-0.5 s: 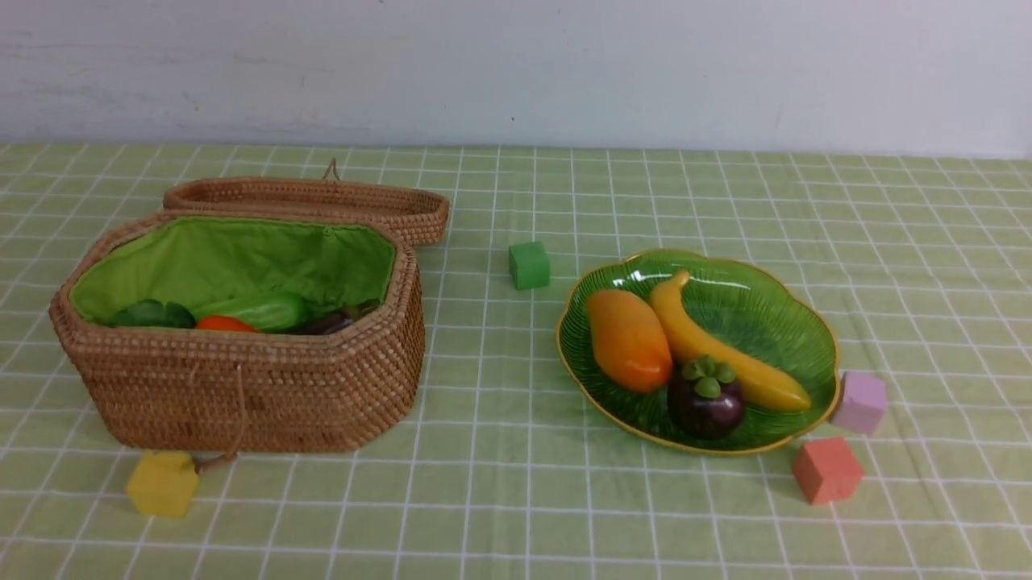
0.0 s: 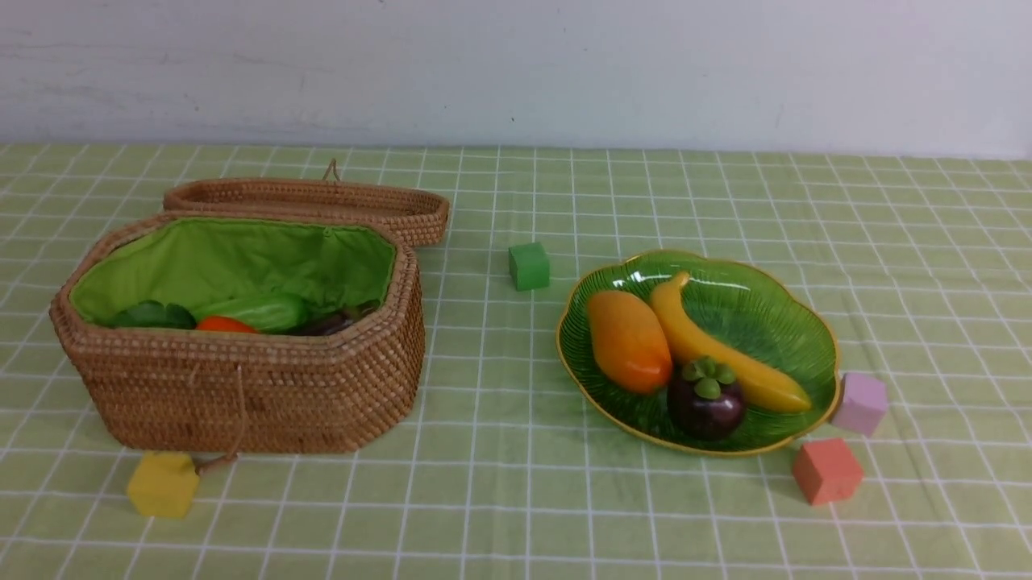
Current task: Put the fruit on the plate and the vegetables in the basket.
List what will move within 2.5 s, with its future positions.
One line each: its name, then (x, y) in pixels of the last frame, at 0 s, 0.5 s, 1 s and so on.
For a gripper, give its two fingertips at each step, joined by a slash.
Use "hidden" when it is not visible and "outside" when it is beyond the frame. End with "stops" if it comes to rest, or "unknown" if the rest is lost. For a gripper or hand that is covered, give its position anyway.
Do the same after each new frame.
robot's left gripper: outside outside (26, 576)/(26, 576) outside stops

